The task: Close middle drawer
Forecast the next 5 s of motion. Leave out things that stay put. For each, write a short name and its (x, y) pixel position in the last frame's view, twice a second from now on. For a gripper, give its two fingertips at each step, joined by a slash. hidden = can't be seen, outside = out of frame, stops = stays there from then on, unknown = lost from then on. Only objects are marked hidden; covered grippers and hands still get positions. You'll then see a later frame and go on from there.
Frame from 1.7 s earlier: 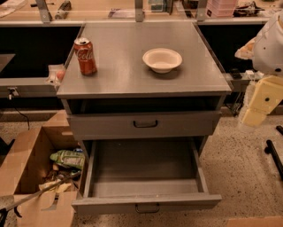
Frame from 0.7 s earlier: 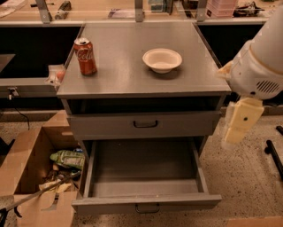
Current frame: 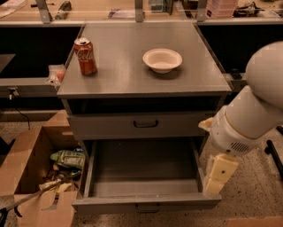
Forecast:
gray drawer with black handle: (145, 177) (145, 177) (145, 177) (145, 177) (145, 177) (145, 177) (145, 177) (145, 177) (145, 176) (145, 173) (145, 171)
robot gripper: (199, 125)/(209, 194) (194, 161)/(198, 201) (191, 181)/(193, 199) (189, 200)/(191, 205) (187, 213)/(188, 217) (185, 216)/(186, 221) (185, 216)/(185, 221) (184, 214)/(185, 218) (183, 211)/(184, 214) (182, 207)/(183, 210) (180, 200)/(182, 204)

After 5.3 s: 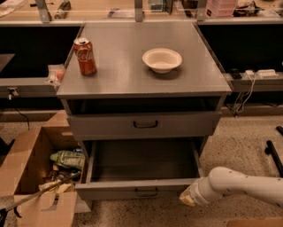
gray drawer with black handle: (145, 169) (144, 166) (144, 164) (144, 163) (144, 162) (144, 161) (144, 160) (143, 158) (143, 156) stops
robot gripper: (180, 196)/(181, 199) (179, 189)/(181, 192) (178, 184)/(180, 188) (178, 183)/(179, 186) (176, 180)/(178, 184) (175, 177)/(176, 180) (175, 176)/(176, 179) (173, 170)/(175, 173) (172, 165)/(173, 168) stops

